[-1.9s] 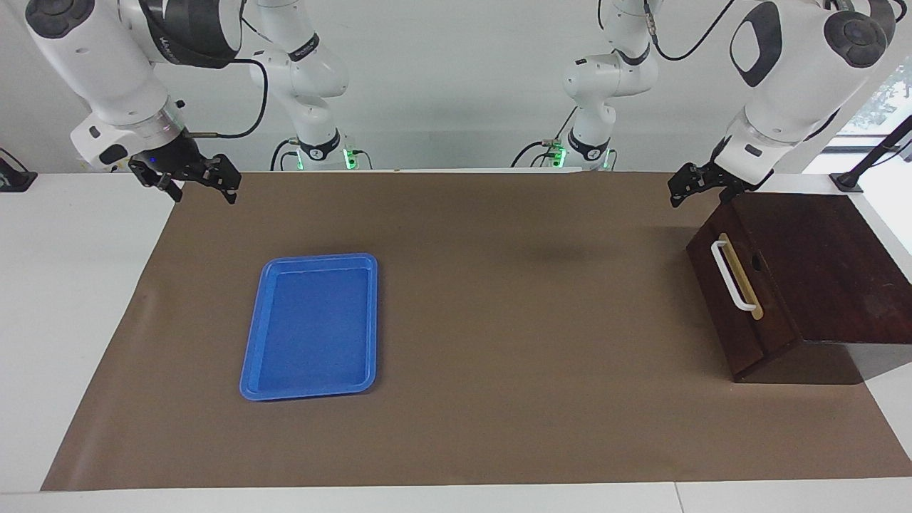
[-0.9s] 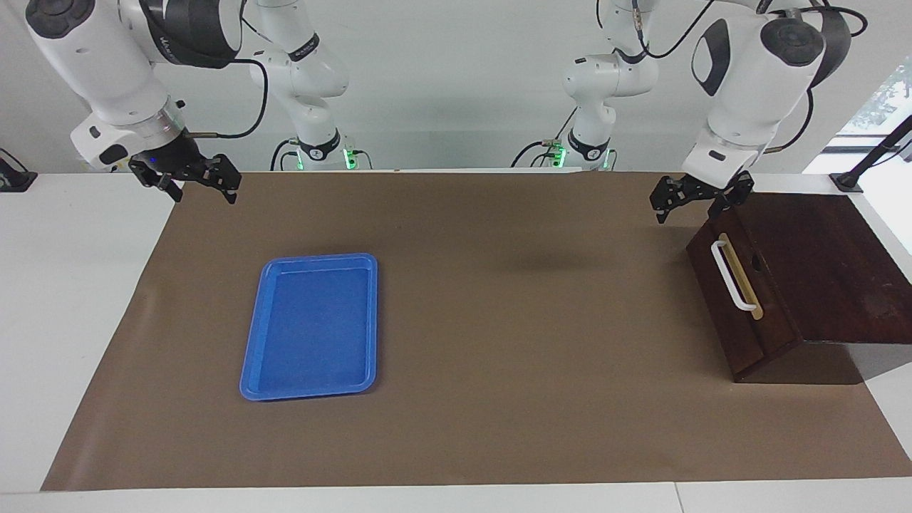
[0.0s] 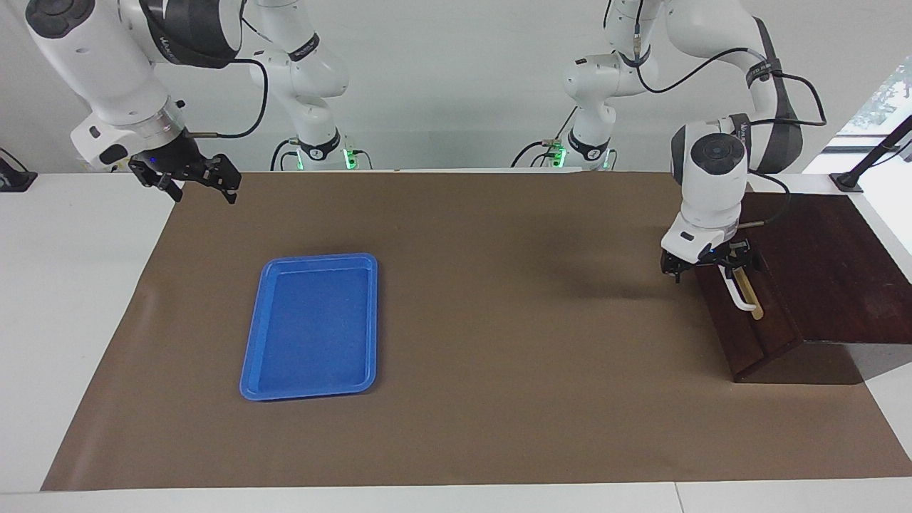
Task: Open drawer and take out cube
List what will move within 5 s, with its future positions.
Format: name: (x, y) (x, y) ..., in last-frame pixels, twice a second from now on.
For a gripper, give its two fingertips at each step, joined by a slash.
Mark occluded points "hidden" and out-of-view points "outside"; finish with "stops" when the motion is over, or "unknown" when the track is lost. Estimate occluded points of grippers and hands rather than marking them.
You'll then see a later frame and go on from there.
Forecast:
wooden drawer with white handle: (789, 282) (789, 282) (775, 282) (732, 282) (724, 282) stops
yellow cube: hidden hidden (752, 256) (711, 256) (701, 256) stops
robot's left gripper: (680, 280)/(727, 276) (686, 285)/(732, 281) (657, 297)/(701, 290) (625, 299)/(667, 292) (619, 298)/(662, 290) (648, 277)/(692, 261) (727, 275)/(750, 244) (714, 278)/(722, 245) (713, 274)/(721, 241) (709, 271)/(716, 241) (719, 269)/(719, 250)
robot's right gripper: (181, 198)/(231, 199) (181, 198)/(231, 199) (181, 198)/(231, 199) (181, 198)/(231, 199) (181, 198)/(231, 199) (181, 198)/(231, 199) (181, 198)/(231, 199) (179, 198)/(229, 199) (182, 198)/(232, 200) (237, 205)/(275, 218) (299, 215)/(321, 238)

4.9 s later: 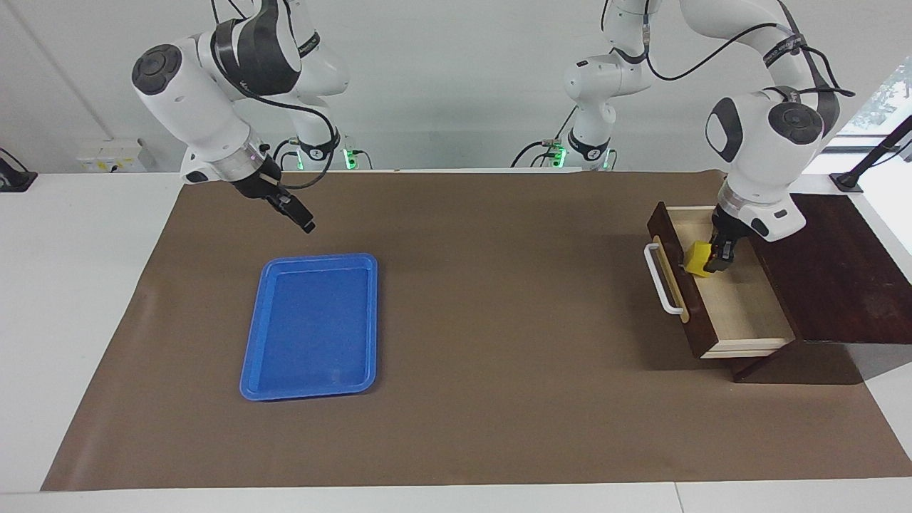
yellow cube: (700, 259) (687, 239) (549, 237) (487, 238) (465, 246) (464, 247) (465, 247) (465, 247) (465, 248) (419, 262) (354, 287)
robot's left gripper: (716, 270)/(717, 250) (674, 249)/(669, 227) (555, 246)/(546, 226) (489, 257)/(480, 239) (475, 256)/(468, 237) (475, 256)/(468, 238) (475, 256)/(468, 238) (476, 257)/(469, 239) (477, 258)/(469, 237) (538, 278)/(524, 245) (644, 298)/(632, 263)
robot's right gripper: (294, 212)/(317, 234) (362, 234)/(370, 264) (410, 233)/(412, 266) (432, 229)/(438, 261) (444, 241)/(455, 271) (457, 238)/(470, 267) (455, 239)/(468, 268) (460, 247)/(467, 264) (460, 247)/(467, 265) (428, 257)/(432, 277) (348, 286)/(346, 308)

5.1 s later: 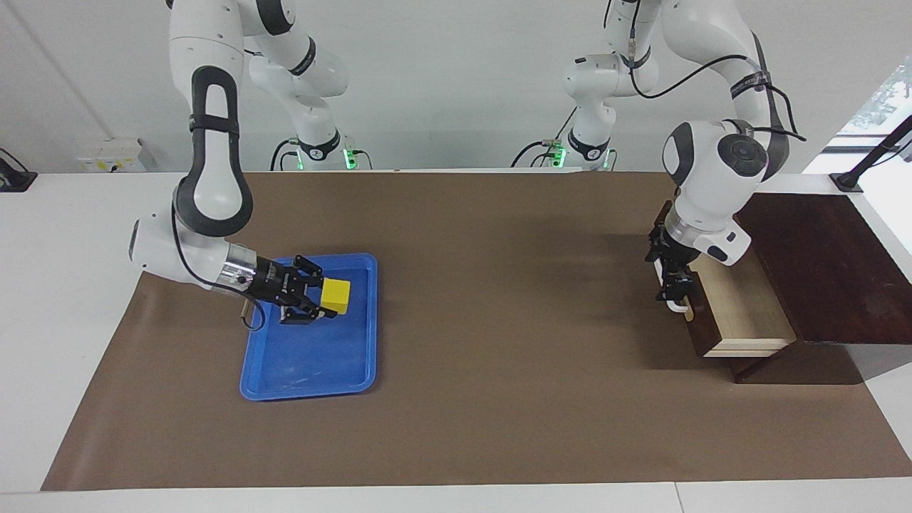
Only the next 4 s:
wooden drawer with white handle: (728, 282) (788, 282) stops
yellow cube: (335, 295) (320, 298) (319, 299) stops
robot's left gripper: (663, 298)/(652, 263) (725, 294)/(715, 260) (718, 292)/(712, 257) (692, 246)/(706, 215) (667, 210)/(707, 198) (652, 208)/(697, 205) (651, 201)/(697, 200) (656, 191)/(702, 188) (663, 184)/(709, 181)
robot's right gripper: (338, 292)/(336, 313) (323, 294)/(321, 315) (323, 297)/(321, 316) (321, 298)/(320, 318) (313, 290)/(313, 323) (311, 284)/(311, 319) (287, 250)/(293, 283) (233, 217)/(270, 229) (177, 206)/(230, 203)

